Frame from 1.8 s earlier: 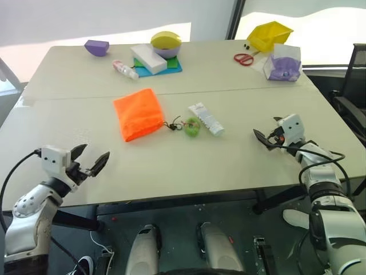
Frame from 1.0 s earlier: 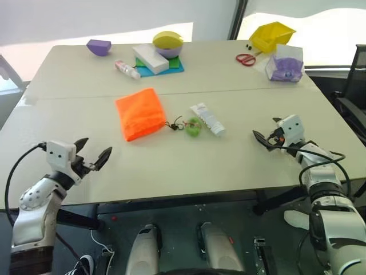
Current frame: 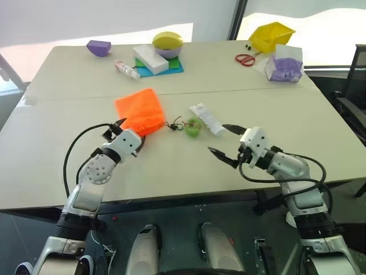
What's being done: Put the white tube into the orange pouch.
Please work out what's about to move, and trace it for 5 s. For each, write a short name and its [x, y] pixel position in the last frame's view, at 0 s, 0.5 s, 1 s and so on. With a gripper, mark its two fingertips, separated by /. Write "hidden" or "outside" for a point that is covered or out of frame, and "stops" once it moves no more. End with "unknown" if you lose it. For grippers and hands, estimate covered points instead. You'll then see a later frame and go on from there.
orange drawstring pouch: [140, 114] [140, 113] [140, 112] [141, 112] [140, 112] [140, 112] [140, 112] [140, 112] [141, 111] [142, 108] [142, 107]
white tube: [208, 120] [208, 120] [208, 120] [209, 119] [208, 119] [207, 119] [206, 117] [182, 126] [161, 139] [153, 129] [152, 124]
left gripper: [127, 118]/[145, 135] [127, 122]/[136, 130] [128, 125]/[130, 127] [129, 125]/[131, 127] [131, 125]/[133, 127] [132, 125]/[134, 127] stops
right gripper: [208, 147]/[222, 125] [205, 147]/[220, 125] [210, 140]/[226, 120] [211, 130]/[228, 117] [209, 127]/[222, 114] [211, 129]/[219, 116] [213, 130]/[217, 118] [195, 141]/[203, 132] [176, 154]/[183, 144] [165, 143]/[170, 133] [162, 137]/[167, 127]

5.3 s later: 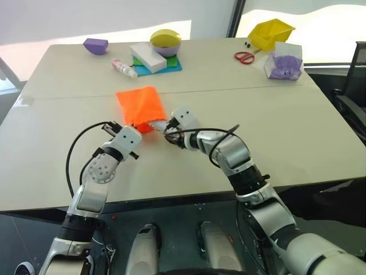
orange drawstring pouch: [141, 107] [141, 107] [141, 108] [140, 109] [137, 110] [132, 112] [128, 113] stops
white tube: [153, 122] [152, 124] [147, 119] [144, 114] [143, 114] [140, 114] [138, 114] [139, 116] stops
left gripper: [133, 124]/[135, 126] [134, 124]/[137, 126] [138, 127]/[140, 129] [141, 130]/[144, 132] [141, 131]/[144, 133] [139, 132]/[142, 134] [137, 133]/[140, 135] [134, 136]/[137, 138] stops
right gripper: [165, 136]/[168, 125] [164, 139]/[168, 129] [158, 130]/[162, 120] [156, 123]/[161, 114] [152, 122]/[158, 111] [145, 122]/[153, 110] [137, 126]/[148, 112] [152, 135]/[164, 120] [167, 131]/[178, 118] [171, 128]/[181, 117] [178, 129]/[185, 120]

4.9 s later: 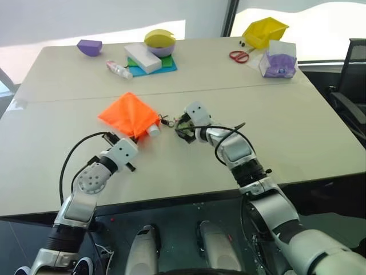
orange drawstring pouch: [129, 115] [131, 115] [134, 117] [136, 120] [141, 119] [141, 119] [141, 118] [139, 118] stops
white tube: [140, 117] [141, 117] [143, 124] [142, 128] [146, 128] [145, 127] [144, 126] [142, 122] stops
green fuzzy drawstring charm: [185, 126] [191, 124] [197, 136] [197, 140] [205, 139] [197, 143] [196, 143] hidden hidden hidden [194, 142]
left gripper: [136, 136]/[138, 139] [136, 136]/[139, 139] [128, 139]/[130, 142] [125, 142]/[127, 145] [129, 142]/[131, 145] [131, 142]/[133, 145] [134, 142]/[136, 145] [136, 143]/[139, 146] [137, 145]/[139, 147] [136, 146]/[138, 148] [133, 146]/[136, 148]
right gripper: [175, 129]/[183, 119] [188, 128]/[191, 124] [194, 141]/[198, 137] [196, 146]/[200, 142] [201, 147]/[208, 135] [176, 151]/[180, 140] [145, 149]/[147, 145] [152, 138]/[154, 135] [153, 135]/[155, 133] [164, 145]/[166, 142] [188, 148]/[194, 131]

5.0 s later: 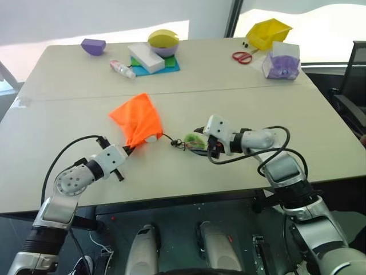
green fuzzy drawstring charm: [194, 142] [189, 135] [192, 139] [193, 140] [195, 137] stops
left gripper: [133, 146]/[136, 148] [134, 146]/[136, 148] [134, 143]/[142, 154] [133, 138]/[145, 156] [164, 125]/[170, 144] [180, 135]/[183, 150] [183, 139]/[183, 155] [184, 139]/[184, 152] [184, 137]/[184, 150] [184, 137]/[185, 147] [182, 139]/[183, 147]
right gripper: [188, 148]/[194, 131] [188, 143]/[196, 132] [193, 147]/[198, 141] [195, 148]/[198, 144] [197, 143]/[200, 141] [195, 142]/[197, 139] stops

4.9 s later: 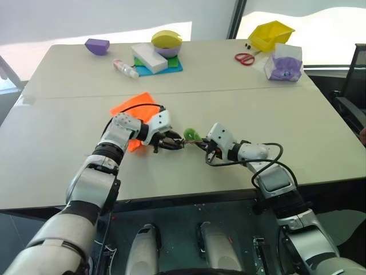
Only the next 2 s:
green fuzzy drawstring charm: [192, 136] [191, 136] [193, 136] [217, 121] [224, 119]
left gripper: [182, 139]/[184, 147] [182, 142]/[182, 145] [180, 142]/[180, 145] [161, 140]/[161, 144] [158, 139]/[159, 148]
right gripper: [194, 143]/[197, 140] [193, 143]/[196, 140] [195, 142]/[197, 140] [220, 127]/[222, 124] [226, 125]/[229, 123]

